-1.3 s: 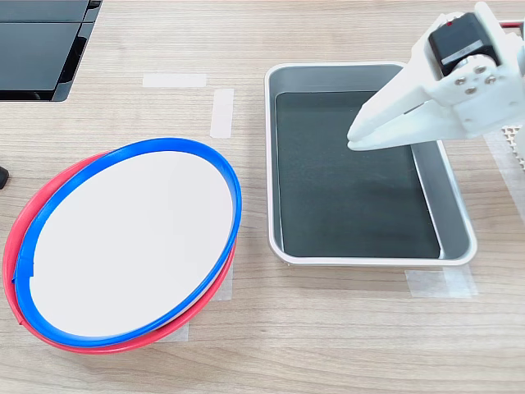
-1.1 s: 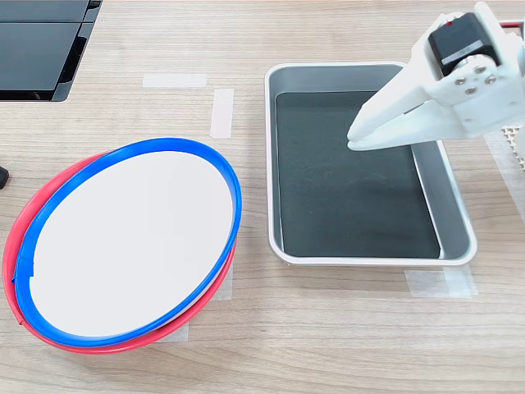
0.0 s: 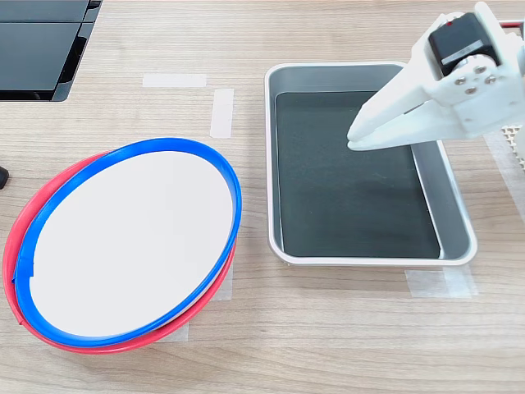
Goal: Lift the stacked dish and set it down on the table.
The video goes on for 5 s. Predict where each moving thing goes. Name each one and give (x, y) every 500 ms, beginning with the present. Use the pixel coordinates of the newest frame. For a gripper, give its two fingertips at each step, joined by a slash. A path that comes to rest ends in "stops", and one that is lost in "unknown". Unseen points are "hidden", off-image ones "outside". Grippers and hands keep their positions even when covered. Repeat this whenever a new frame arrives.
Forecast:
white bowl with blue rim: (129, 243) (129, 243) (129, 243) (126, 243) (120, 243) (109, 215) (124, 72) (156, 50) (155, 71) (158, 74) (161, 77)
gripper: (346, 108)/(346, 109) (337, 110)/(340, 115) (252, 128)/(282, 139) (227, 190)/(259, 190) (214, 188)/(215, 188) (207, 159)/(207, 159) (213, 44)/(214, 44) (222, 37)/(223, 37) (215, 59)/(216, 59) (222, 73)/(223, 73) (253, 70)/(266, 73)

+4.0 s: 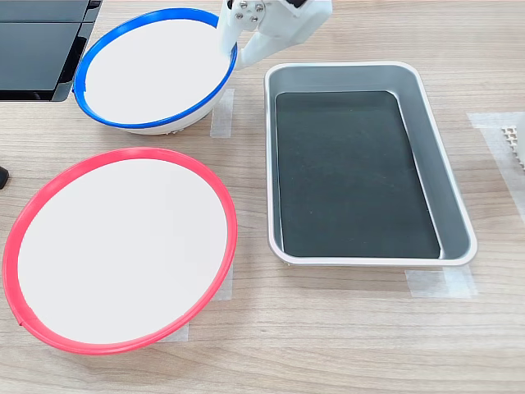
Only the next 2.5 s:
white bowl with blue rim: (155, 71) (158, 74) (161, 77) stops
gripper: (215, 59)/(216, 59) (222, 73)/(223, 73) (253, 70)/(266, 73) (307, 36)/(307, 37) (336, 80)/(336, 80) (345, 97)/(345, 97)

